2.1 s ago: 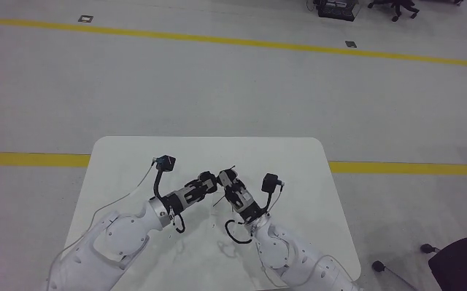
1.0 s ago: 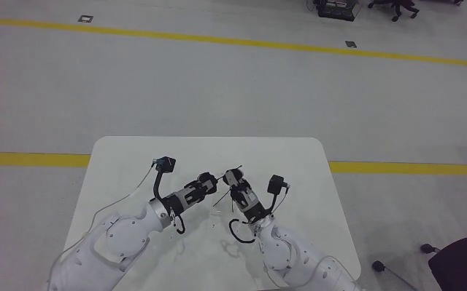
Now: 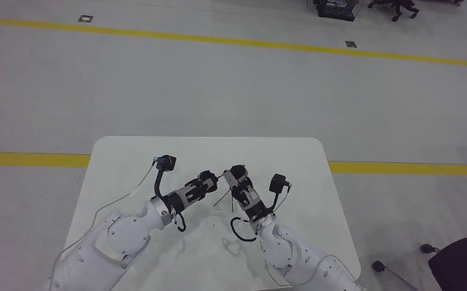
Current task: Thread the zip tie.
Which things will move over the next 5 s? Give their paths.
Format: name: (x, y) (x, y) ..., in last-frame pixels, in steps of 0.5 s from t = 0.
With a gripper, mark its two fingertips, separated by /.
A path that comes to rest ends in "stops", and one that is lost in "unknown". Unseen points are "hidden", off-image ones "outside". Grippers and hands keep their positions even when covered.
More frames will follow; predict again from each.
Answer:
black zip tie: (231, 171) (231, 160) (226, 152) (218, 147) (213, 145) stops
black zip tie: (209, 176) (211, 169) (209, 164) (204, 161) (202, 161) (201, 163) (203, 164) stops
left gripper: (215, 177)/(217, 180) (216, 168)/(219, 171) (213, 164)/(216, 166) (208, 161)/(211, 163) (206, 161)/(209, 163) (205, 162)/(208, 164) (207, 163)/(210, 165) stops
right gripper: (225, 172)/(236, 167) (235, 178)/(252, 167) (236, 182)/(259, 164) (232, 183)/(260, 160) (225, 181)/(256, 156) (216, 176)/(249, 151) (212, 174)/(245, 148) (213, 167)/(236, 150) (214, 165)/(227, 155) (216, 164)/(221, 159) (214, 165)/(219, 160)

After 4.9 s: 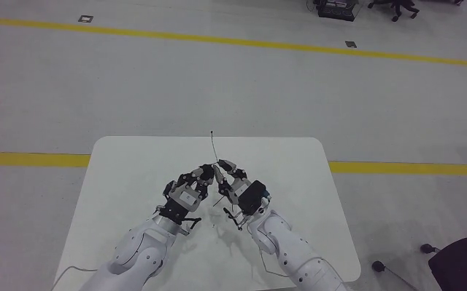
black zip tie: (214, 148) (212, 149) (213, 150) (211, 151) (212, 152) (214, 155) (217, 160) (217, 165) (216, 168) (215, 170) (216, 165)
black zip tie: (205, 166) (204, 166) (205, 167) (205, 167) (205, 166) (205, 164) (206, 161) (207, 157) (206, 156) (204, 156) (200, 155)
left gripper: (209, 164)/(212, 166) (208, 165)/(211, 167) (209, 166)/(212, 167) (209, 165)/(212, 167) (208, 165)/(211, 167) (209, 162)/(212, 164) (210, 159)/(213, 160) (211, 155)/(214, 156) (210, 154)/(213, 155) (209, 153)/(212, 154) (204, 153)/(207, 154)
right gripper: (213, 165)/(219, 160) (216, 164)/(217, 162) (216, 165)/(218, 162) (217, 164)/(218, 163) (217, 167)/(219, 165) (219, 169)/(220, 168) (218, 172)/(220, 171) (217, 175)/(219, 175) (217, 177)/(218, 176) (216, 178)/(217, 178) (211, 184)/(226, 171)

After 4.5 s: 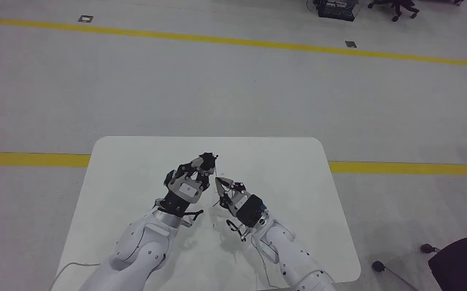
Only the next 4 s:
black zip tie: (215, 170) (216, 165) (217, 160) (207, 161) (205, 160) (200, 162) (192, 165) (185, 170) (185, 170)
black zip tie: (204, 156) (200, 155) (196, 154) (187, 157) (185, 157) (179, 159) (172, 164) (165, 170) (165, 170)
left gripper: (209, 153)/(212, 154) (204, 153)/(207, 154) (199, 153)/(202, 154) (190, 156)/(193, 156) (188, 155)/(191, 156) (182, 158)/(185, 159) (175, 162)/(178, 163) (168, 167)/(171, 169) (168, 168)/(171, 169)
right gripper: (216, 178)/(217, 178) (211, 184)/(226, 171) (206, 190)/(235, 164) (209, 188)/(242, 160) (211, 187)/(242, 160) (217, 188)/(248, 162) (227, 189)/(257, 164) (244, 188)/(275, 167) (244, 188)/(275, 167)

